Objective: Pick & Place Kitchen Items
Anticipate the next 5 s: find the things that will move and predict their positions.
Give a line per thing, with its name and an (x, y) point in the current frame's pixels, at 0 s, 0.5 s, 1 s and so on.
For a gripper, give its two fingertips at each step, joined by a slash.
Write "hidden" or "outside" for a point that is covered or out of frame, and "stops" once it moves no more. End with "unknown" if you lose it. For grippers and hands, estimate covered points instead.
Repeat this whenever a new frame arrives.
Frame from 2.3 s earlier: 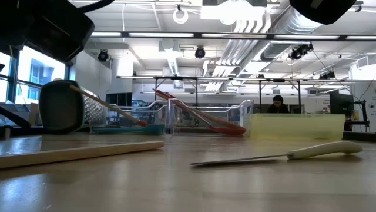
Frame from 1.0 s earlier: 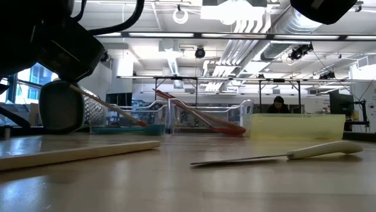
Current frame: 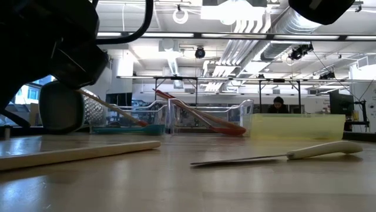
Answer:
wooden spoon: (69, 154) (69, 154) (69, 154) (68, 155) (71, 156) (76, 156) (79, 143) (76, 78) (73, 13) hidden hidden
robot's left gripper: outside outside outside outside outside outside outside outside (88, 32)/(97, 28) outside outside

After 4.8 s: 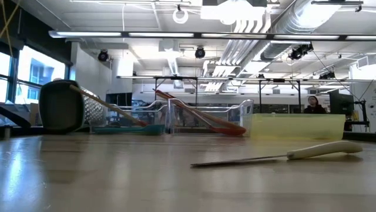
wooden spoon: hidden hidden hidden hidden hidden hidden hidden hidden hidden (231, 13) (212, 33)
robot's right gripper: outside outside outside outside outside outside outside outside outside outside (193, 5)/(192, 6)

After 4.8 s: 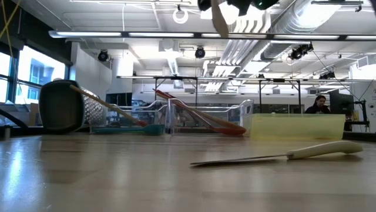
wooden spoon: (217, 10) (209, 53) (212, 71) (218, 88) (220, 101) (219, 109) (215, 112) (211, 115) stops
robot's right gripper: outside (191, 27)/(190, 28) (194, 50)/(194, 51) (198, 67)/(198, 68) (201, 84)/(200, 85) (198, 101)/(198, 103) (198, 101)/(199, 106) (200, 73)/(201, 79) outside/(248, 1) outside outside

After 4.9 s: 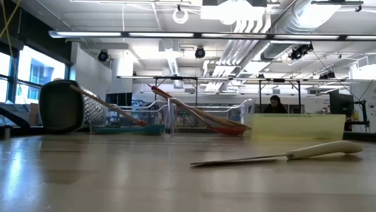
knife with cream handle: (288, 154) (288, 154) (288, 154) (288, 154) (288, 154) (288, 154) (277, 151) (275, 101) (288, 55) (294, 37) (280, 64)
robot's left gripper: outside outside outside outside outside outside outside outside outside outside (145, 15)/(149, 10)
robot's right gripper: outside outside/(288, 2) (372, 59)/(311, 75) (328, 89)/(282, 99) (346, 147)/(297, 144) (344, 180)/(306, 170) (315, 171)/(308, 169) (296, 110)/(292, 109) (313, 54)/(311, 54) (313, 44)/(313, 43) (278, 55)/(278, 55)

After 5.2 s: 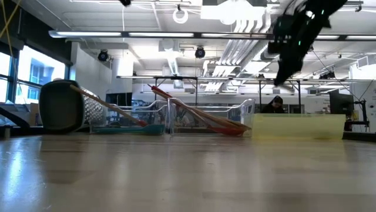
knife with cream handle: (275, 84) (284, 99) (292, 113) (297, 123) (297, 133) stops
robot's left gripper: (130, 10)/(132, 6) (117, 17)/(119, 18) (130, 55)/(131, 52) (136, 62)/(135, 58) (134, 62)/(134, 59) (137, 61)/(138, 61) (130, 52)/(130, 52) (108, 33)/(108, 33) (96, 21)/(96, 21) (97, 39)/(97, 39) (80, 44)/(80, 44)
robot's right gripper: (276, 84)/(276, 84) (287, 110)/(288, 111) (302, 113)/(303, 114) (304, 119)/(307, 119) (293, 114)/(300, 117) (304, 82)/(304, 89) (316, 30)/(314, 32) (334, 7)/(334, 7) outside (312, 20)/(312, 20) (305, 17)/(305, 17)

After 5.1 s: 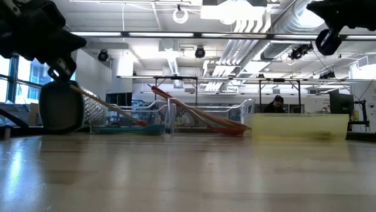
robot's left gripper: (81, 46)/(81, 46) (80, 57)/(80, 57) (81, 60)/(81, 60) (83, 64)/(83, 64) (85, 73)/(85, 73) (78, 96)/(78, 96) (60, 108)/(60, 108) (60, 108)/(60, 108) (60, 106)/(60, 106) (65, 71)/(65, 71) (64, 42)/(64, 42)
robot's right gripper: (307, 8)/(307, 9) outside (283, 31)/(283, 31) (298, 45)/(298, 45) (304, 58)/(304, 58) (307, 60)/(307, 60) stops

